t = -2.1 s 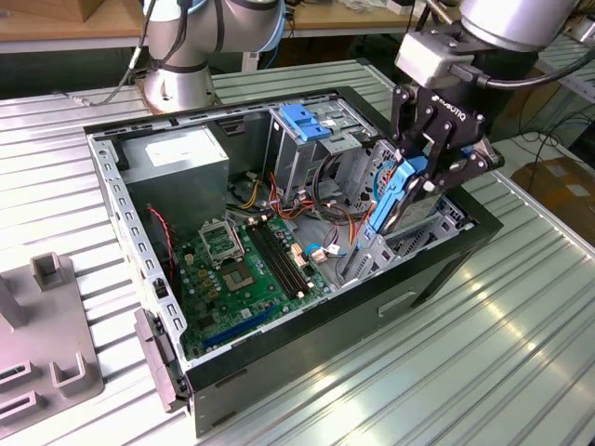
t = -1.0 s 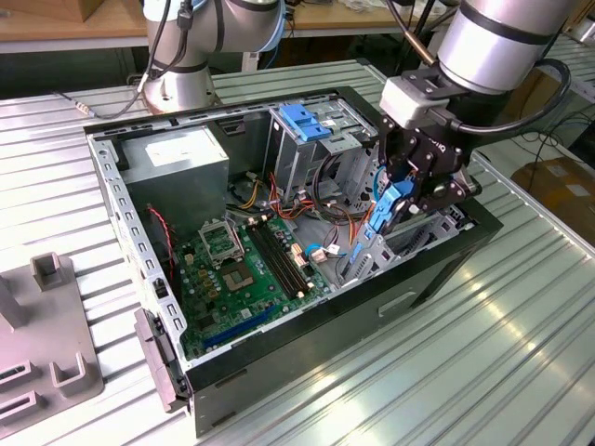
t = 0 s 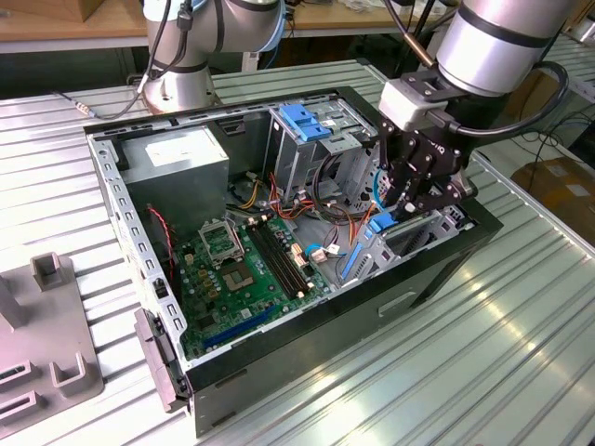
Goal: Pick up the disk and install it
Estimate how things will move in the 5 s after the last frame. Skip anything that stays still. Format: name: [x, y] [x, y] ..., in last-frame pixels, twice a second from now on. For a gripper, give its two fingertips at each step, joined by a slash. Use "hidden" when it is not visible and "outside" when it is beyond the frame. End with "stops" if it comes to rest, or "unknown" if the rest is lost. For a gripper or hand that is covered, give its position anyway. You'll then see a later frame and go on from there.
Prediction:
gripper: [392, 203]/[402, 215] [396, 209]/[397, 210] [396, 210]/[396, 210] [396, 211]/[396, 211] [396, 211]/[396, 211] [400, 210]/[400, 210] [410, 205]/[411, 205] [419, 202]/[419, 202] [421, 201]/[421, 201] [422, 198]/[422, 198] [424, 195]/[424, 196]

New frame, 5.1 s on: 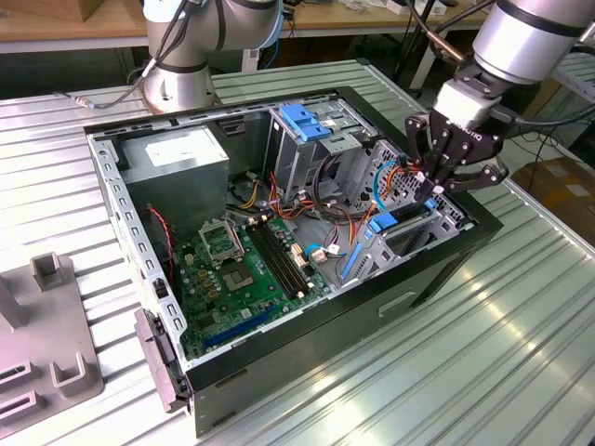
gripper: [424, 195]/[424, 195] [425, 195]/[425, 195] [426, 195]/[426, 195] [429, 193]/[429, 193] [436, 189]/[436, 189] [437, 189]/[437, 189] [439, 187]/[439, 187] [442, 183]/[442, 183] stops

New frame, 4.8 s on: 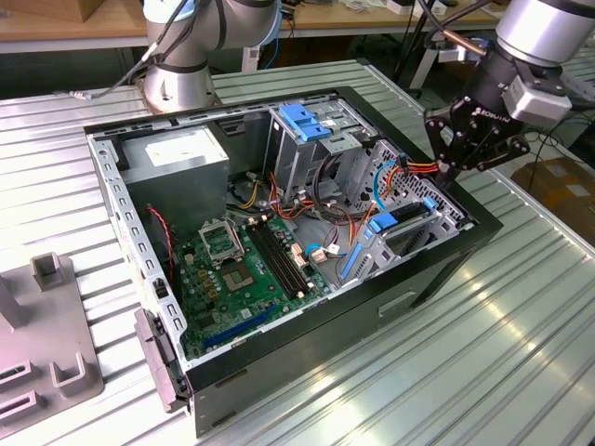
gripper: [443, 181]/[443, 181] [447, 178]/[447, 178] [449, 173]/[449, 173] [448, 172]/[448, 172] [448, 172]/[449, 172] [448, 172]/[449, 172] [448, 172]/[449, 172] [446, 172]/[451, 173] [444, 171]/[453, 173] [438, 167]/[453, 169] [432, 161]/[446, 163]

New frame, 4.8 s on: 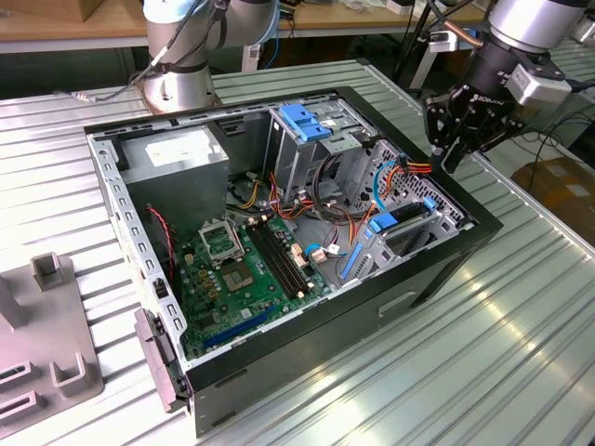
gripper: [435, 164]/[449, 165] [429, 158]/[443, 160] [429, 158]/[442, 160] [428, 158]/[442, 160] [429, 158]/[443, 160] [429, 159]/[443, 161] [429, 160]/[443, 162] [433, 161]/[442, 162] stops

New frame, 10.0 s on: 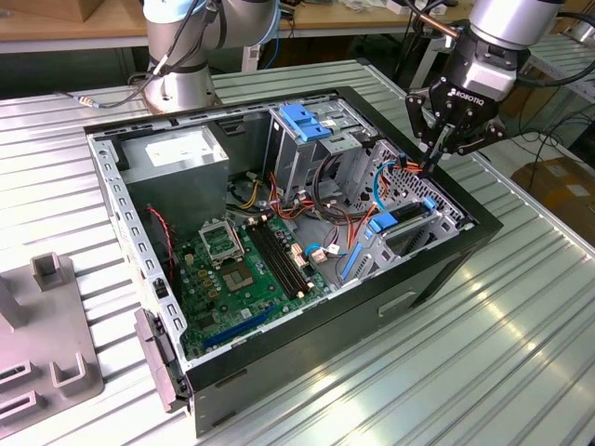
gripper: [425, 163]/[429, 165] [425, 163]/[429, 165] [424, 163]/[429, 165] [424, 164]/[428, 166] [423, 165]/[427, 168] [422, 166]/[426, 169] [420, 167]/[425, 170] [417, 169]/[421, 172] [412, 171]/[416, 174] stops

